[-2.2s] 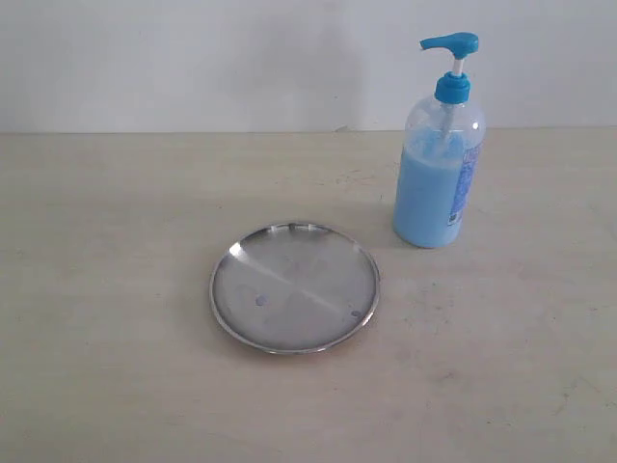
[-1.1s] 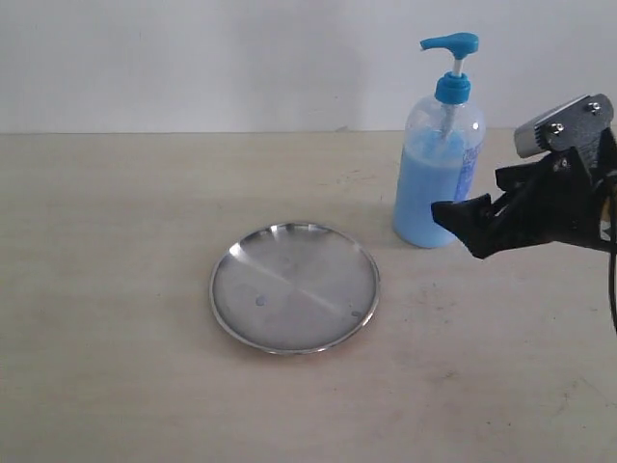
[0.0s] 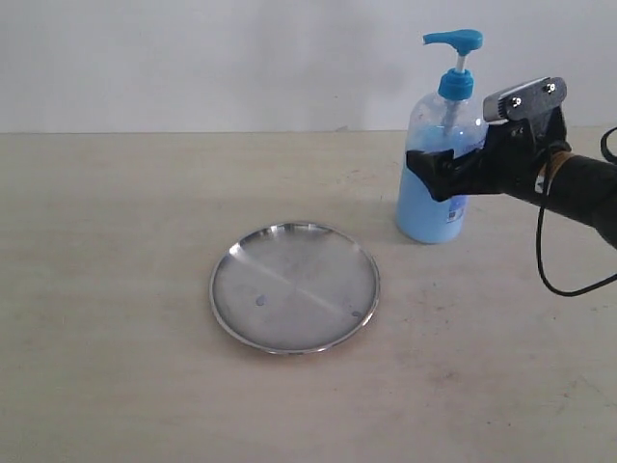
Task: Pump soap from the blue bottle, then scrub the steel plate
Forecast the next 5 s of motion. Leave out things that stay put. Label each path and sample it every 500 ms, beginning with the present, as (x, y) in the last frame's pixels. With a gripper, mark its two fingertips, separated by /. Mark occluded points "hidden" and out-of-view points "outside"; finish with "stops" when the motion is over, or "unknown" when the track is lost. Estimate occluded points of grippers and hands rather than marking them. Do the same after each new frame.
blue soap pump bottle: (441, 157) (442, 157) (445, 154) (446, 154) (442, 156) (426, 166) (413, 174) (407, 176) stops
robot's left gripper: outside outside outside outside outside outside outside outside outside (136, 18)/(139, 19) (324, 33)/(326, 35)
robot's right gripper: (408, 156)/(473, 130) (409, 172)/(458, 148) (412, 169)/(461, 146) (412, 169)/(461, 147) (409, 172)/(457, 150) (388, 193)/(428, 166) (382, 207)/(417, 172) (380, 214)/(412, 168) stops

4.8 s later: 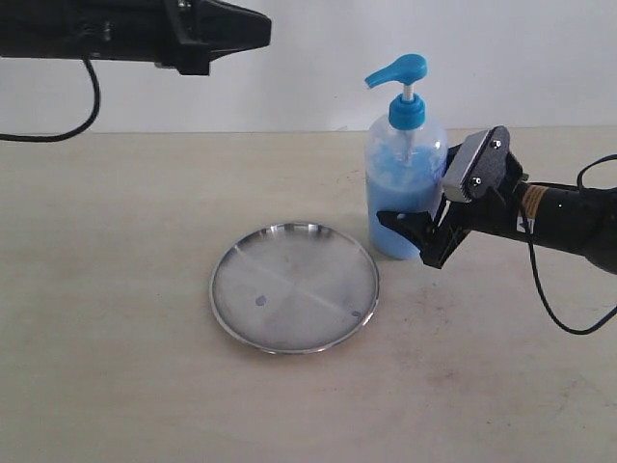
blue soap pump bottle: (406, 176) (407, 175) (405, 175) (405, 175) (406, 175) (409, 175) (411, 172) (424, 166) (431, 162) (432, 161) (443, 160)
robot's left gripper: (267, 31)/(269, 32) (371, 14)/(373, 16) (403, 56)/(404, 58) (421, 32)/(423, 34) (417, 58)/(419, 60) (424, 74)/(426, 76) (427, 60)/(429, 62) (420, 0)/(422, 3) outside outside outside
robot's right gripper: (380, 215)/(410, 166) (380, 215)/(411, 165) (381, 216)/(410, 164) (381, 216)/(410, 164) (381, 215)/(411, 163) (382, 213)/(412, 162) (383, 211)/(414, 161) (391, 192)/(432, 159) (395, 184)/(444, 155) (401, 136)/(458, 103) (465, 55)/(542, 30)

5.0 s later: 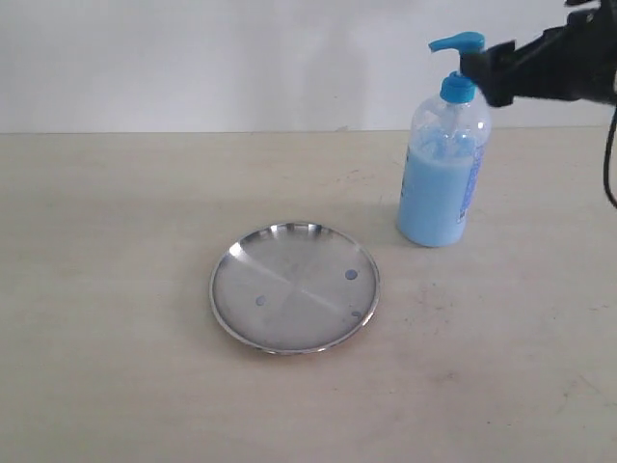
robot's left gripper: outside outside outside outside (45, 352)/(48, 355) (46, 349)/(49, 354) outside outside stops
robot's right gripper: (465, 55)/(542, 30) outside outside (573, 290)/(573, 290) (568, 299)/(568, 299) (567, 300)/(568, 300) (549, 201)/(549, 201) (303, 202)/(304, 202) (312, 226)/(312, 226) (308, 248)/(308, 248) (293, 215)/(293, 215)

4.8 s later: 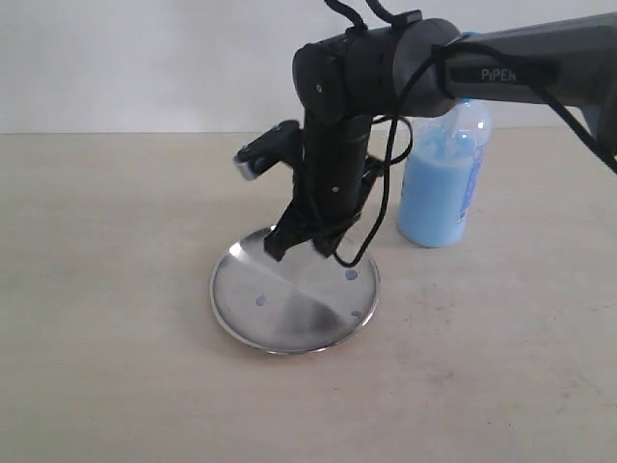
robot's right gripper: (313, 253)/(313, 252) (279, 200)/(279, 200) (263, 243)/(263, 243) (289, 288)/(289, 288) (297, 228)/(297, 228) (326, 53)/(326, 53) outside (608, 320)/(608, 320) outside outside outside

